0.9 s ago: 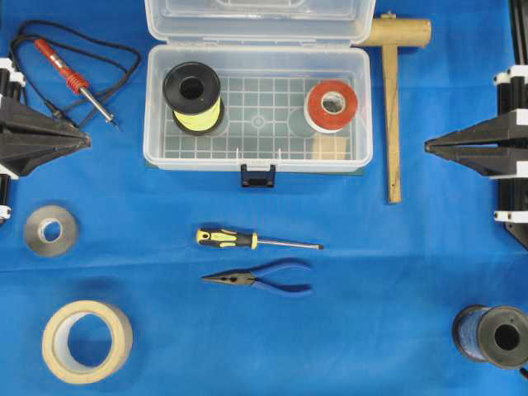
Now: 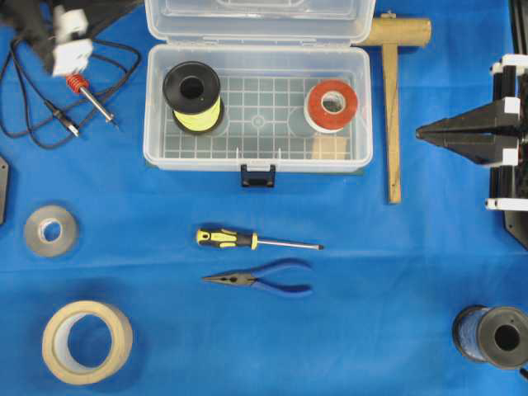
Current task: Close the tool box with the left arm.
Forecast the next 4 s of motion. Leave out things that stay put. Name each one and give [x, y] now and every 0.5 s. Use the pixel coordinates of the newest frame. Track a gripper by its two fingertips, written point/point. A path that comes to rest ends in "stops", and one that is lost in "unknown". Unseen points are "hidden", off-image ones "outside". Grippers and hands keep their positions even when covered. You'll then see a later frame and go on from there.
clear plastic tool box lid: [260, 17] [260, 17] [260, 17] [262, 17] [264, 17] [265, 43] [265, 66] [263, 77] [260, 88]
robot's left gripper: outside outside outside outside outside/[220, 8] [205, 26]/[208, 94] [196, 102]/[186, 169] [167, 131]/[150, 201] [92, 114]/[83, 191]
robot's right gripper: [449, 115]/[449, 103] [441, 120]/[441, 109] [436, 122]/[436, 111] [434, 116]/[435, 105] stops

